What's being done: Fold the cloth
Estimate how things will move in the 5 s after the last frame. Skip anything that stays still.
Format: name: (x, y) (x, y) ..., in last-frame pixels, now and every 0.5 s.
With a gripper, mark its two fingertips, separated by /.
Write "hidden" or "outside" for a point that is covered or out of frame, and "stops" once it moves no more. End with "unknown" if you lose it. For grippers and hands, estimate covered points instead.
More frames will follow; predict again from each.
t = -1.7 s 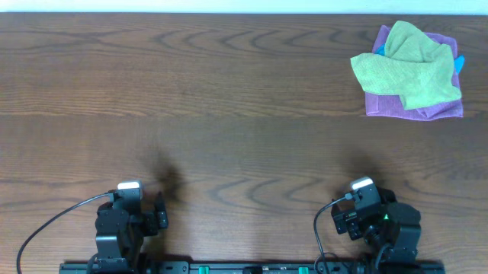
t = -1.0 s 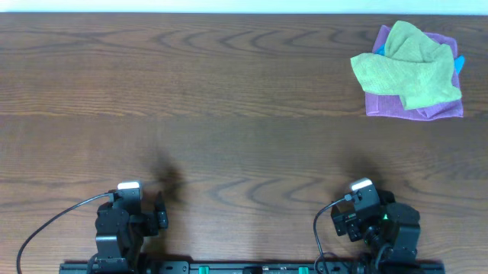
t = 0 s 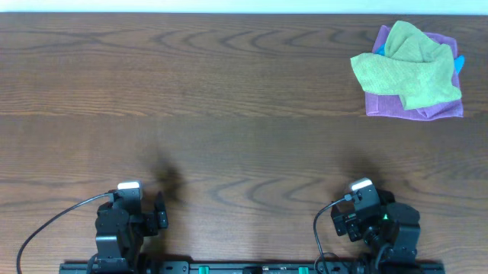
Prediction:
light green cloth: (399, 67) (399, 67) (399, 67) (399, 67) (399, 67) (398, 67) (396, 67) (380, 55) (308, 69) (241, 107) (251, 85)
robot's right gripper: (334, 203)/(370, 189) (334, 199)/(370, 185) (319, 176)/(347, 167) (369, 73)/(394, 91) (413, 39)/(433, 68) (414, 50)/(413, 77) (404, 69)/(403, 73) (403, 42)/(403, 42) (286, 35)/(286, 35) (260, 97)/(260, 97) (260, 87)/(260, 87)

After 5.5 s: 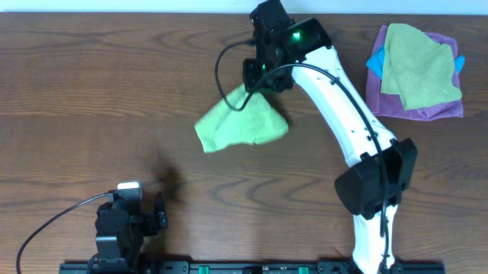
light green cloth: (242, 120) (241, 113) (240, 112) (240, 110) (240, 110) (240, 110) (240, 110) (240, 110) (241, 110) (243, 109) (249, 105)
robot's right gripper: (248, 92)/(256, 92) (245, 118)/(281, 117) (224, 113)/(246, 83) (218, 137)/(235, 107) (208, 123)/(225, 100) (220, 115)/(227, 106) (215, 123)/(228, 108) (222, 112)/(222, 112) (235, 85)/(235, 85) (274, 51)/(274, 51) (290, 57)/(325, 43)

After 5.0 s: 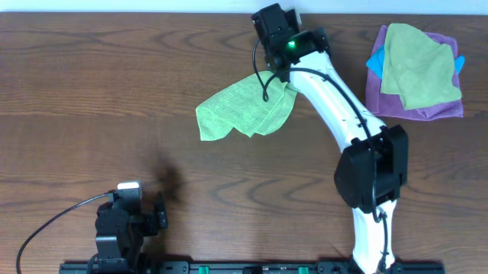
robot's left gripper: (124, 196)/(161, 195) (124, 196)/(161, 195) (124, 196)/(161, 195) (124, 196)/(161, 195) (135, 159)/(171, 161) (158, 152)/(179, 147) (201, 120)/(229, 111) (221, 137)/(246, 121) (243, 142)/(265, 122) (243, 136)/(265, 115) (256, 130)/(258, 127)
robot's right gripper: (290, 57)/(325, 43) (289, 80)/(322, 65) (297, 81)/(330, 69) (297, 84)/(332, 76) (289, 87)/(322, 80) (291, 89)/(324, 81) (314, 75)/(347, 68) (325, 60)/(355, 57) (321, 59)/(352, 53) stops

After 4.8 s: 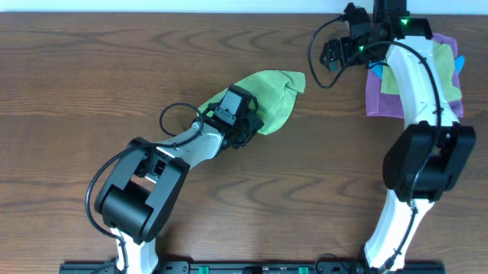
light green cloth: (251, 104) (252, 103) (253, 103) (253, 103) (253, 102) (257, 99) (269, 95) (275, 91) (294, 84) (289, 86) (287, 88)
robot's left gripper: (253, 131)/(262, 122) (257, 130)/(257, 129) (260, 121)/(260, 121) (245, 102)/(245, 101) (247, 98)/(247, 97) (244, 93)/(244, 93) (223, 77)/(224, 76) (239, 108)/(246, 90) (273, 121)/(289, 105) (282, 122)/(295, 98) (285, 119)/(294, 98)
robot's right gripper: (321, 58)/(353, 53) (322, 58)/(353, 53) (322, 65)/(353, 56) (299, 91)/(323, 77) (296, 82)/(304, 77) (306, 80)/(306, 80) (307, 55)/(307, 55) (297, 53)/(297, 53) (327, 45)/(327, 45) (325, 49)/(325, 49) (324, 58)/(324, 58)

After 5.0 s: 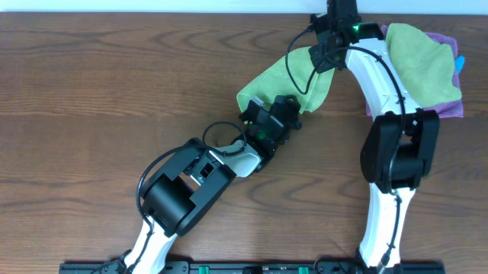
light green cloth: (287, 88) (284, 89) (279, 87) (269, 86) (244, 91) (239, 92) (239, 92) (242, 92) (245, 94) (251, 94) (251, 94)
robot's left gripper: (285, 119)/(294, 98) (287, 116)/(294, 101) (259, 97)/(265, 83) (250, 96)/(256, 82) (217, 92)/(222, 77) (223, 114)/(228, 91) (221, 112)/(229, 95) (221, 107)/(229, 92) (217, 107)/(226, 90) (232, 111)/(242, 94) (226, 117)/(235, 97)
robot's right gripper: (324, 58)/(324, 58) (322, 76)/(322, 76) (301, 81)/(301, 81) (287, 95)/(287, 95) (251, 112)/(251, 112) (248, 113)/(248, 113) (249, 113)/(249, 113) (246, 119)/(265, 108) (245, 110)/(270, 96) (274, 99)/(300, 90) (274, 100)/(300, 90)

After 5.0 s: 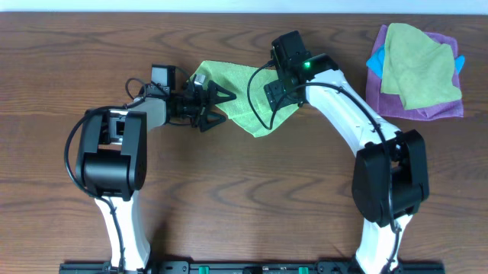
robot's left gripper: (226, 117)/(235, 97) (220, 106)/(232, 87) (226, 104)/(242, 89) (225, 107)/(242, 91) (232, 109)/(251, 95) (239, 102)/(239, 102) (238, 95)/(239, 95) stops
robot's right gripper: (274, 100)/(300, 90) (274, 99)/(300, 90) (273, 98)/(300, 89) (272, 96)/(299, 86) (272, 96)/(299, 85) (274, 95)/(300, 85) (266, 94)/(291, 85) (262, 101)/(282, 96) (254, 109)/(272, 104) (264, 108)/(266, 108) (269, 113)/(269, 113)

